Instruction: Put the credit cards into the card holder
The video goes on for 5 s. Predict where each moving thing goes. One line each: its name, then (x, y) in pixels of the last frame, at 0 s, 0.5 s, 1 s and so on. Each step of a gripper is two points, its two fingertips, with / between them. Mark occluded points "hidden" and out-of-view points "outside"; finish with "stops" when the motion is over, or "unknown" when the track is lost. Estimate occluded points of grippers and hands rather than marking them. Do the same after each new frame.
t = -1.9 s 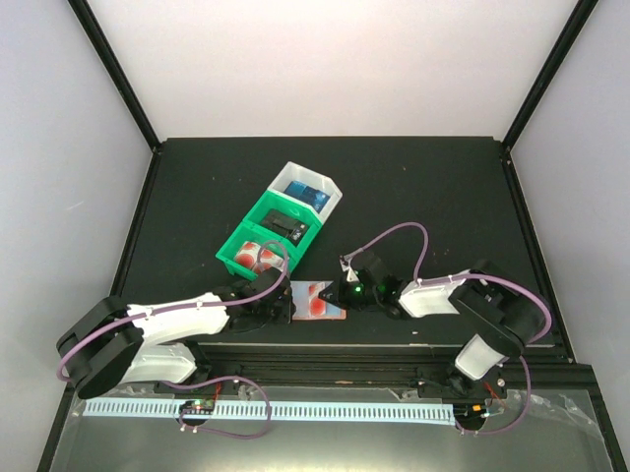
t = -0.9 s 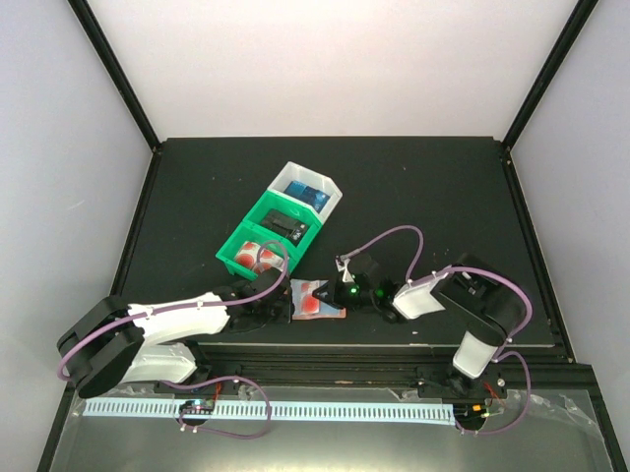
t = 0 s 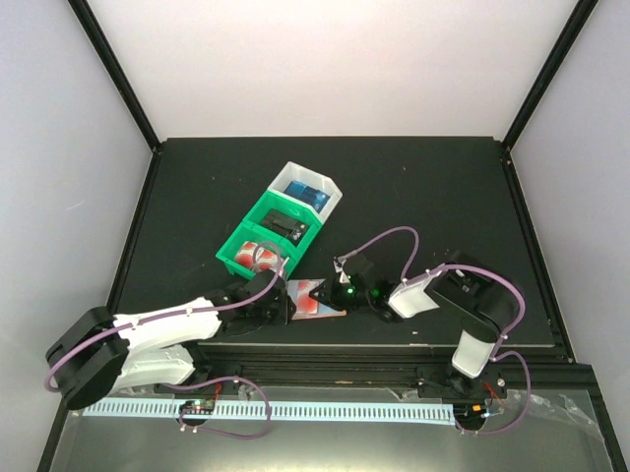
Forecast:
robot's left gripper: (284, 308)/(295, 308) (280, 302)/(297, 302) (284, 305)/(296, 305) (285, 305)/(297, 305) (286, 268)/(311, 272) (272, 257)/(300, 265) (277, 266)/(299, 274) (279, 269)/(296, 275) (280, 269)/(290, 273) (281, 268)/(286, 270) (269, 264)/(289, 272)
robot's right gripper: (310, 293)/(314, 295) (312, 289)/(324, 291) (306, 295)/(315, 297) (298, 292)/(308, 294) (318, 268)/(333, 270) (342, 279)/(359, 281) (347, 283)/(364, 286) (347, 283)/(364, 286) (348, 287)/(365, 290) stops

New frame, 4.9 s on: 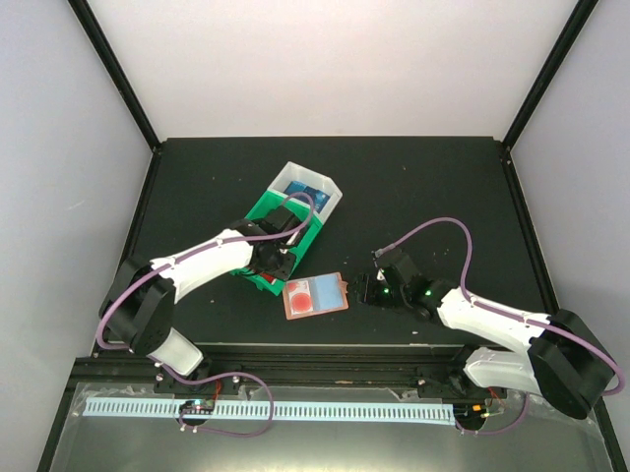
robot's left gripper: (271, 265)/(287, 272) (272, 269)/(290, 276) (277, 274)/(287, 277) stops

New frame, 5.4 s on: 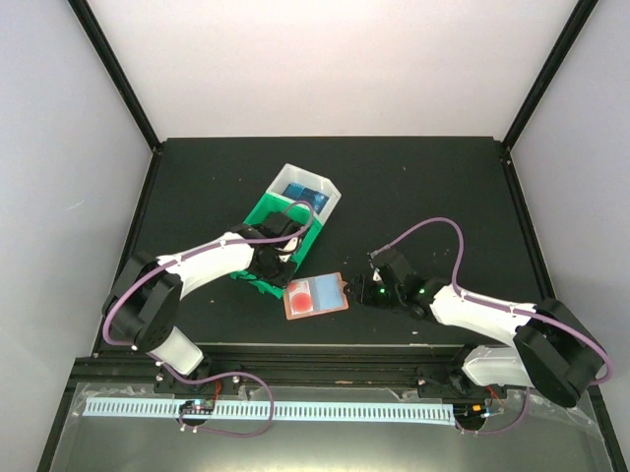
red card with black stripe: hidden hidden hidden hidden hidden hidden (277, 261) (273, 246) (271, 240) (267, 238) (257, 240)
red card with black stripe: hidden hidden hidden hidden hidden hidden (279, 264) (276, 247) (277, 242) (283, 240) (289, 247)
robot's left gripper: (278, 278)/(288, 282) (279, 277)/(286, 280) (277, 276)/(289, 281) (281, 278)/(288, 281) (281, 279)/(286, 281) (281, 278)/(284, 279) (272, 269)/(273, 269) (262, 247)/(263, 247) (269, 248)/(270, 247) (266, 242)/(267, 241) (255, 243)/(255, 243)
robot's right gripper: (344, 290)/(361, 293) (344, 290)/(361, 293) (344, 290)/(361, 293) (344, 290)/(361, 294) (344, 291)/(361, 294) (344, 290)/(360, 294) (336, 281)/(352, 284) (292, 244)/(308, 249) (268, 232)/(274, 235) (275, 228)/(277, 229) (284, 232)/(286, 233)

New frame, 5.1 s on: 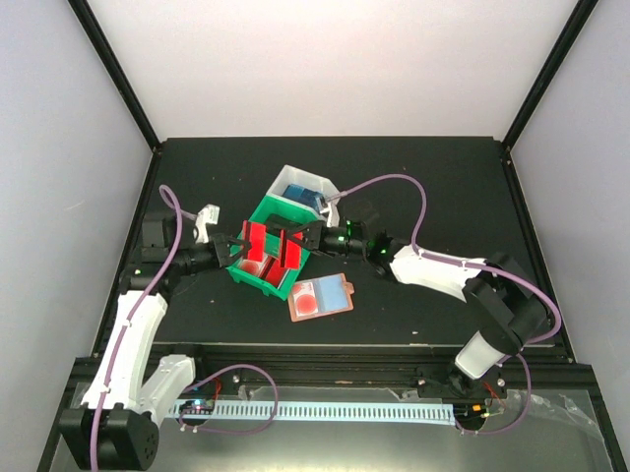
red card with black stripe: (254, 241) (233, 251) (244, 259) (275, 268) (306, 259) hidden hidden hidden hidden hidden (307, 246)
red card with black stripe: (290, 249) (297, 269) (320, 270) (319, 270) (326, 267) (328, 266) (328, 266) (328, 266) (331, 263) (334, 259) (339, 267)
robot's left gripper: (248, 245)/(249, 245) (230, 256)/(230, 256) (238, 262)/(238, 262) (278, 276)/(278, 276) (308, 261)/(309, 261) (317, 258)/(318, 259) (313, 260)/(313, 260) (314, 261)/(314, 261) (314, 262)/(315, 262) (313, 256)/(313, 256) (300, 254)/(300, 254)
robot's right gripper: (288, 235)/(290, 235) (278, 245)/(278, 245) (294, 248)/(302, 248) (341, 267)/(353, 272) (343, 261)/(353, 268) (341, 262)/(350, 270) (338, 264)/(347, 272) (335, 261)/(343, 268) (333, 262)/(334, 262) (338, 256)/(338, 256) (344, 267)/(344, 267)

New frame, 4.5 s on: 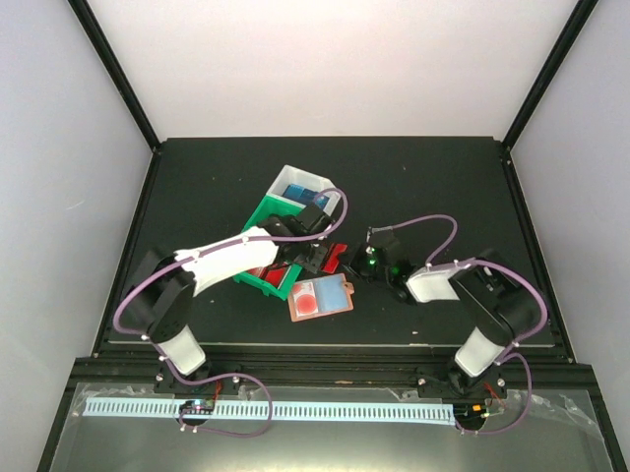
red card with black stripe: hidden (307, 246) (300, 269) (309, 293) (306, 296) (308, 295) (309, 294) (312, 293) (313, 294) stops
red card with black stripe: (334, 259) (339, 266) (336, 275) (344, 286) (332, 295) (332, 294) (339, 291) (346, 290) stops
robot's left gripper: (313, 255)/(313, 256) (299, 255)/(300, 255) (292, 283)/(293, 283) (306, 295)/(307, 295) (304, 300)/(304, 300) (304, 300)/(305, 300) (311, 295)/(311, 295) (312, 296)/(313, 296) stops
robot's right gripper: (338, 256)/(338, 256) (343, 267)/(343, 267) (343, 275)/(343, 275) (346, 281)/(346, 281) (333, 291)/(333, 291) (327, 293)/(329, 293) (342, 283)/(342, 283) stops

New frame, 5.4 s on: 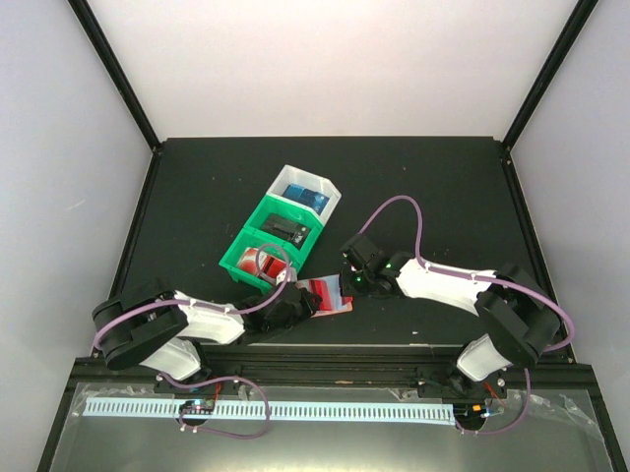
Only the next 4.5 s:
red card with black stripe: (320, 295) (320, 296) (320, 297) (320, 298) (323, 298) (326, 298) (330, 297) (334, 296) (335, 296) hidden
robot's left gripper: (319, 299)/(321, 298) (321, 300)/(328, 296) (318, 306)/(335, 300) (311, 307)/(333, 303) (313, 303)/(337, 301) (316, 300)/(340, 299) (324, 299)/(348, 300) (324, 301)/(348, 302) (322, 305)/(345, 306) (329, 303)/(351, 305)

